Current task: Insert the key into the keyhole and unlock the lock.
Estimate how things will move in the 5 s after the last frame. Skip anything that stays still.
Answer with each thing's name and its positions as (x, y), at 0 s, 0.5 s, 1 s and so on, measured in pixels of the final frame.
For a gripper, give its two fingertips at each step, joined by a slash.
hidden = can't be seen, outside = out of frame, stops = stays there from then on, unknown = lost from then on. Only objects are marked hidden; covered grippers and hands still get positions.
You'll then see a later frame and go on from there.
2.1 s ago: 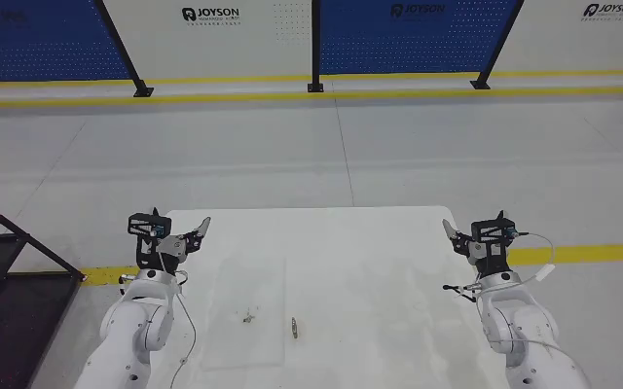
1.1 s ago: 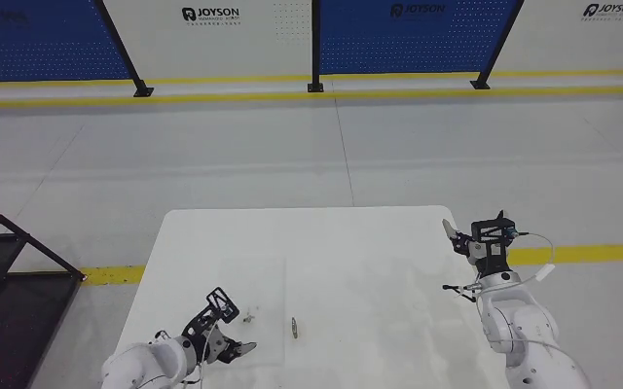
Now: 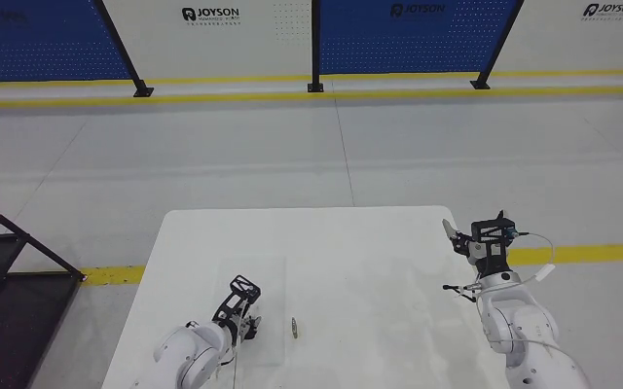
small silver key: hidden hidden hidden hidden hidden (241, 315) (235, 320) (231, 327) stops
brass padlock: (294, 328) (294, 328) (294, 328) (294, 328) (294, 328) (294, 328) (294, 328) (294, 328) (294, 328) (294, 328) (301, 317)
robot's left gripper: (244, 309)/(263, 322) (244, 309)/(259, 320) (248, 314)/(251, 317) (250, 312)/(251, 312) (244, 315)/(244, 316) (242, 313)/(242, 314) (238, 320)/(238, 321) (229, 327)/(230, 327) stops
robot's right gripper: (440, 223)/(503, 215) (440, 223)/(503, 215) (440, 223)/(503, 215) (440, 223)/(503, 215) (440, 223)/(503, 215) (440, 223)/(503, 215) (439, 224)/(501, 216) (349, 303)/(395, 264) (294, 378)/(324, 320) (280, 353)/(315, 307) (281, 336)/(302, 310)

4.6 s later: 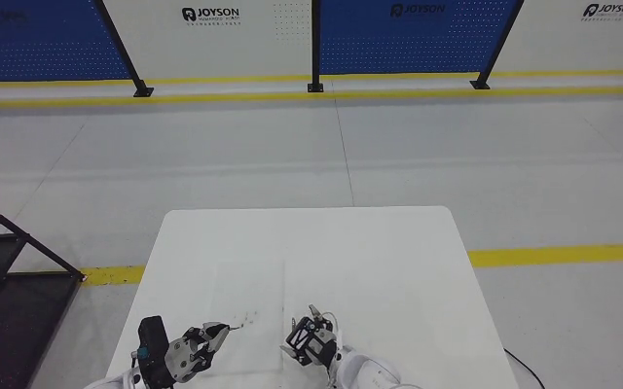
small silver key: (231, 328) (231, 328) (231, 328) (241, 324) (255, 318) (270, 311) (289, 299) (305, 287) (313, 281) (310, 277) (308, 277)
brass padlock: (294, 328) (302, 314) (311, 300) (323, 290) (335, 281) (341, 276) stops
robot's left gripper: (229, 327)/(230, 327) (229, 327)/(230, 327) (229, 327)/(230, 327) (251, 325)/(251, 325) (258, 327)/(258, 327) (259, 304)/(259, 305) (280, 297)/(280, 297) (302, 283)/(302, 283) (306, 277)/(306, 277) (305, 274)/(305, 275) (300, 276)/(300, 276)
robot's right gripper: (279, 351)/(314, 307) (283, 331)/(297, 314) (296, 306)/(297, 305) (342, 265)/(343, 264) (345, 263)/(346, 262) (331, 272)/(331, 271) (335, 269)/(335, 269) stops

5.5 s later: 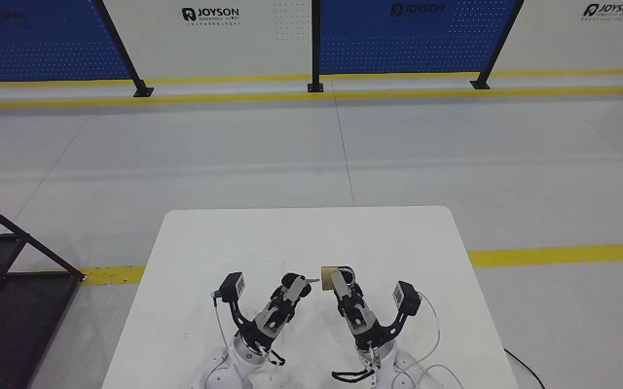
small silver key: (310, 281) (312, 281) (314, 282) (315, 283) (316, 282) (318, 284) (318, 288) stops
robot's left gripper: (303, 277)/(303, 277) (305, 277)/(305, 277) (307, 278)/(307, 278) (307, 273)/(307, 285) (307, 278)/(308, 281) (312, 283)/(312, 283) (310, 289)/(311, 289) (310, 292)/(310, 292) (306, 287)/(312, 297) (305, 290)/(306, 299) (310, 288)/(310, 290)
robot's right gripper: (332, 270)/(332, 269) (332, 270)/(332, 269) (327, 273)/(327, 272) (328, 273)/(328, 272) (330, 272)/(330, 271) (326, 274)/(326, 273) (327, 275)/(327, 274) (322, 278)/(322, 277) (325, 277)/(326, 276) stops

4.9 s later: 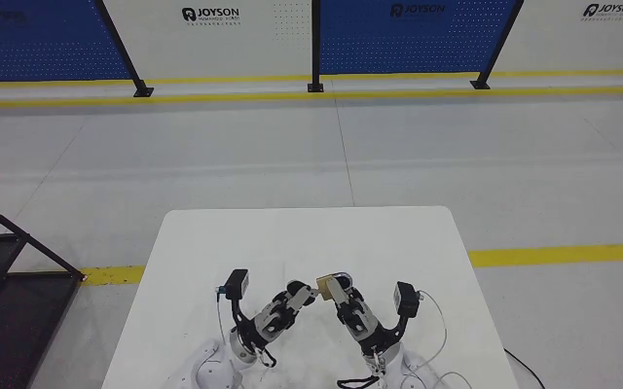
small silver key: (319, 291) (319, 291) (319, 292) (319, 292) (319, 292) (317, 290) (314, 289) (311, 287) (270, 313) (256, 339) (256, 335)
brass padlock: (332, 286) (332, 286) (330, 287) (330, 286) (330, 286) (328, 285) (326, 283) (324, 281) (277, 304) (260, 328) (260, 325)
robot's left gripper: (309, 286)/(309, 289) (313, 292)/(313, 295) (314, 293)/(314, 298) (315, 292)/(315, 293) (316, 291)/(316, 292) (313, 290)/(314, 291) (301, 282)/(317, 302) (243, 281)/(252, 341) (189, 279)/(200, 329) stops
robot's right gripper: (328, 278)/(328, 277) (328, 277)/(329, 276) (326, 279)/(326, 278) (326, 279)/(326, 278) (326, 279)/(326, 278) (325, 279)/(325, 278) (330, 275)/(330, 275) (318, 275)/(318, 274) (270, 300)/(270, 300) (250, 332)/(250, 331) (238, 342)/(269, 317)

